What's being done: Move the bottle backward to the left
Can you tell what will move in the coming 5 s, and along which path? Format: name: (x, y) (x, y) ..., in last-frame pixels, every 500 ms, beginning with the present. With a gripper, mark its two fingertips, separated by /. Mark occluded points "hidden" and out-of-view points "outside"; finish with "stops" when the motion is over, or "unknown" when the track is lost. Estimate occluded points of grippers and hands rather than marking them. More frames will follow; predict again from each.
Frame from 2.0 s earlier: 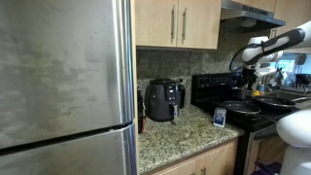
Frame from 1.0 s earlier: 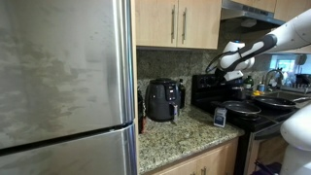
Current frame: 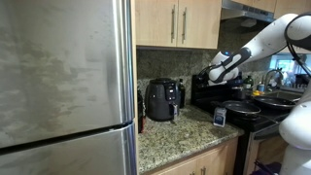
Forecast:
gripper: (205, 84)/(197, 86) (202, 84)/(193, 85) (193, 83)/(185, 82) (190, 84)/(182, 84) (187, 80)/(179, 80) (187, 81)/(178, 82) (186, 83)/(179, 84) (184, 83)/(181, 84) (186, 83)/(182, 83) (189, 82)/(185, 82) (195, 85)/(189, 86)

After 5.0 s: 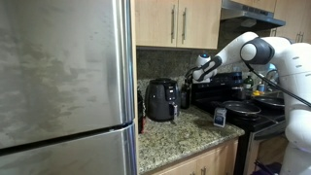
dark olive oil bottle: (185, 96) (185, 96) (185, 96) (185, 96) (185, 96) (186, 96) (186, 98) (187, 101) (191, 106) (196, 113) (196, 113)
gripper: (195, 85)/(189, 86) (195, 85)/(187, 85) (193, 82)/(184, 82) (191, 85)/(182, 85) (190, 85)/(184, 85) (188, 85)/(185, 85) (188, 85)/(185, 85) (188, 88)/(184, 88) (190, 91)/(187, 91) (194, 97)/(190, 97) (192, 99)/(189, 99)

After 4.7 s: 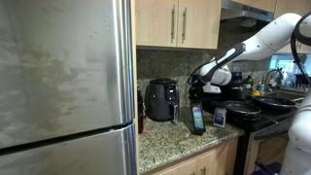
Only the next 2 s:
dark olive oil bottle: (197, 115) (195, 112) (193, 109) (192, 108) (188, 112)
gripper: (193, 99)/(190, 98) (192, 99)/(189, 99) (192, 90)/(189, 90) (192, 92)/(190, 92) (175, 92)/(172, 93)

